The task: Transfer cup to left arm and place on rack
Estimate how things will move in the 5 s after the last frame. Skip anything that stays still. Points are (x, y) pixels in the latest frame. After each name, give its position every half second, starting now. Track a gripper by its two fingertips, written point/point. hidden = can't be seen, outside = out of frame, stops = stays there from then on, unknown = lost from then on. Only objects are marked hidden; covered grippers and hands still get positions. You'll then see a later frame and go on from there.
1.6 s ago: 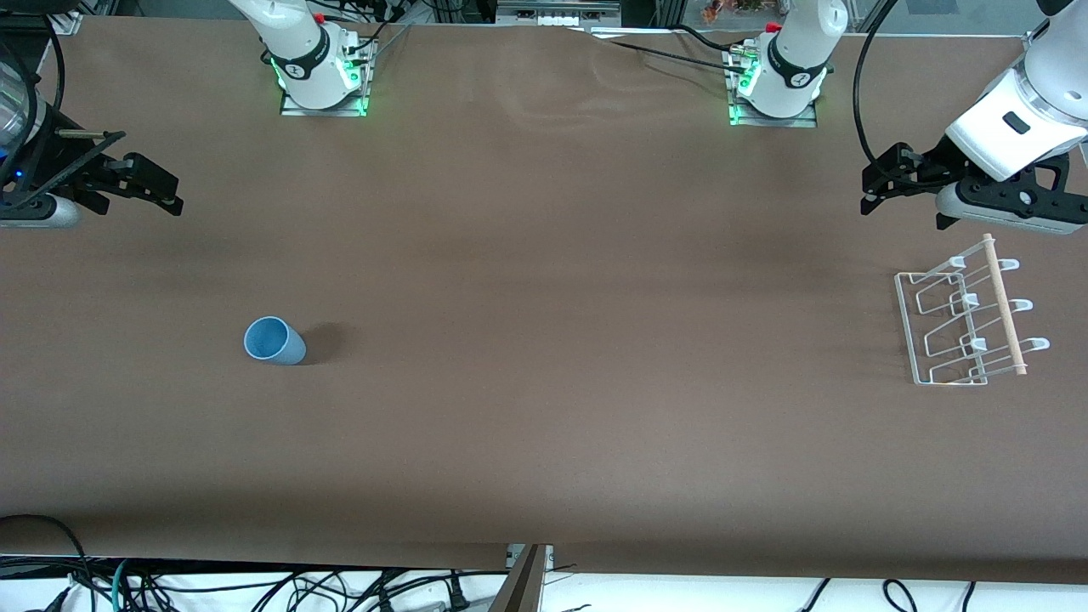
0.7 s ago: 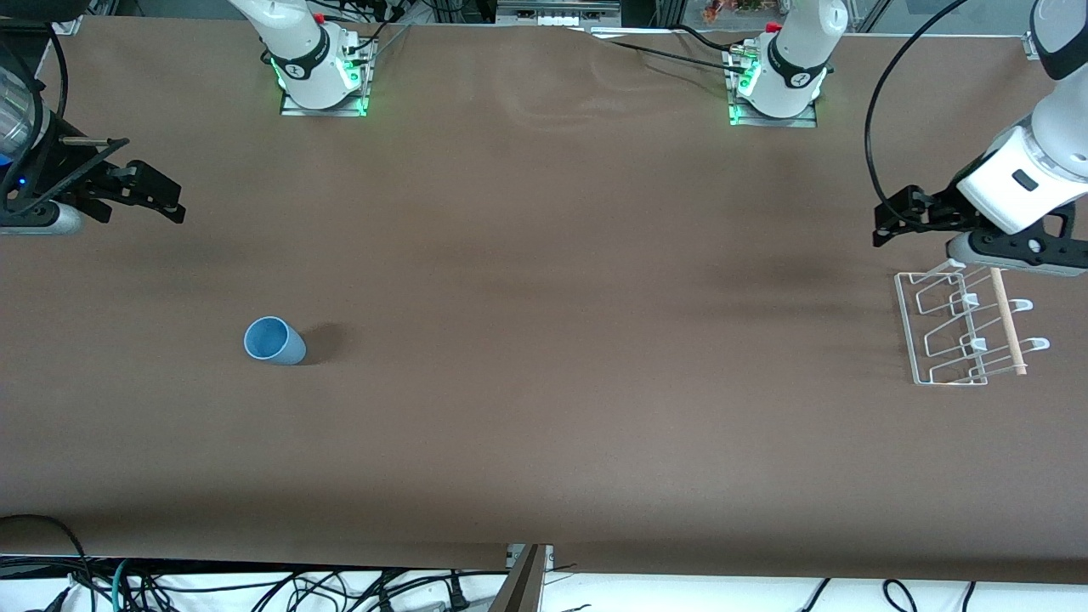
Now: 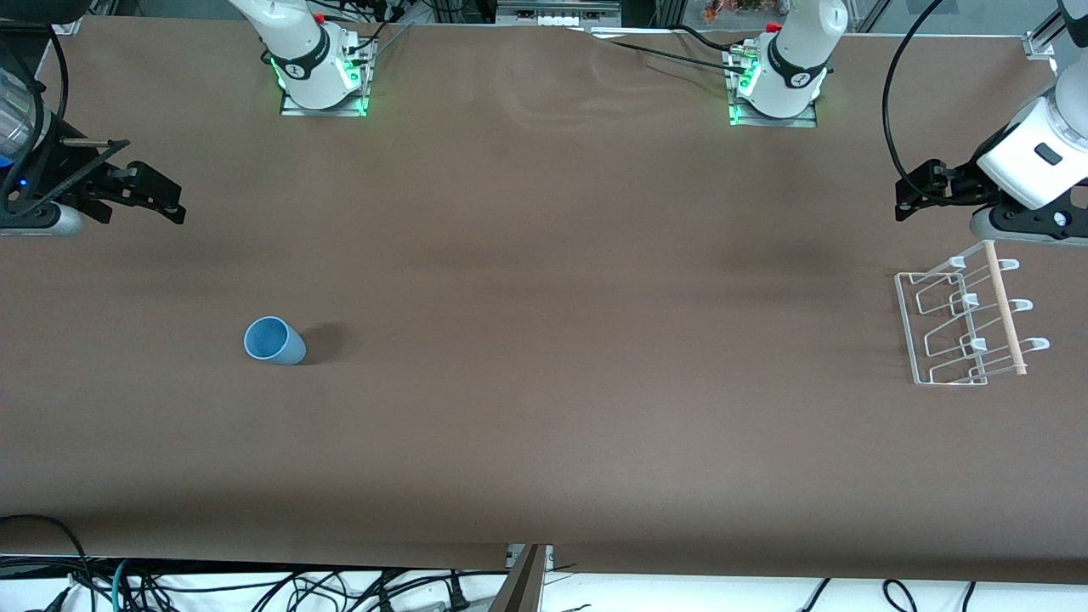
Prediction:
blue cup: (275, 342) (275, 342) (275, 342) (275, 342) (275, 342) (275, 342) (275, 342) (287, 341) (358, 337) (482, 301) (586, 254)
robot's left gripper: (899, 214)/(970, 220) (917, 214)/(986, 216) (913, 213)/(982, 216) (906, 212)/(975, 216) (900, 210)/(969, 214) (899, 207)/(968, 212) (898, 207)/(967, 211) (898, 206)/(967, 211) (895, 206)/(964, 211) (854, 203)/(911, 231) (804, 209)/(833, 261)
robot's right gripper: (111, 217)/(179, 218) (112, 217)/(179, 218) (106, 221)/(176, 218) (106, 229)/(174, 226) (161, 302)/(216, 296) (206, 351)/(254, 346) (232, 356)/(265, 352) (262, 339)/(265, 339) (340, 334)/(342, 335) (482, 296)/(484, 297) (566, 241)/(568, 242)

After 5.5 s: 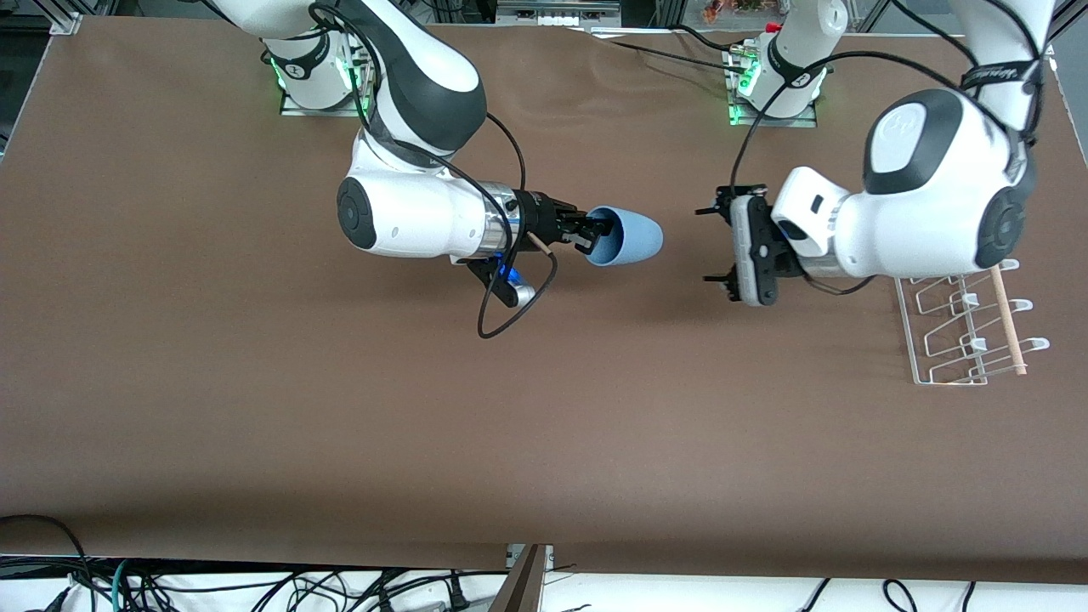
blue cup: (624, 236) (624, 238) (622, 240) (640, 245) (701, 260) (760, 274) (797, 276) (818, 278) (823, 281) (857, 288) (865, 292)
robot's left gripper: (701, 213)/(709, 273) (634, 210)/(639, 270) (625, 220)/(628, 266) (629, 223)/(634, 269) (666, 233)/(672, 278) (775, 252)/(783, 295) (830, 258)/(841, 300) (831, 252)/(842, 295) (838, 256)/(847, 298) (879, 265)/(890, 307) (913, 270)/(925, 312)
robot's right gripper: (606, 225)/(608, 227) (607, 227)/(609, 229) (606, 229)/(608, 231) (585, 237)/(602, 252) (434, 254)/(466, 288) (231, 253)/(270, 281) (172, 250)/(224, 269) (108, 215)/(171, 217) (127, 212)/(193, 207) (116, 207)/(184, 202) (111, 211)/(181, 206)

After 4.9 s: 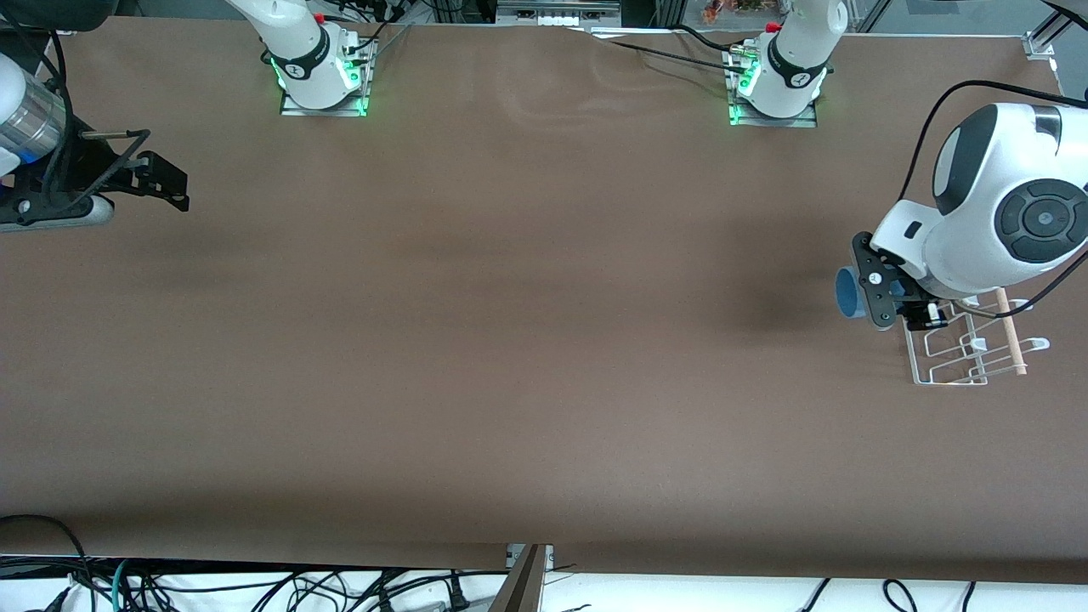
blue cup: (865, 292) hidden hidden hidden (1015, 263) (1007, 272) (1002, 276) (964, 302) (943, 311) stops
robot's left gripper: (891, 268)/(903, 310) (1001, 258)/(1015, 301) (1061, 245)/(1073, 289) (1027, 237)/(1042, 275) (1018, 249)/(1033, 285) (1013, 259)/(1025, 295) (1006, 264)/(1017, 299) (999, 260)/(1014, 305) (999, 254)/(1024, 297) (962, 237)/(1020, 266) (913, 239)/(976, 266)
robot's right gripper: (114, 211)/(182, 206) (128, 211)/(198, 208) stops

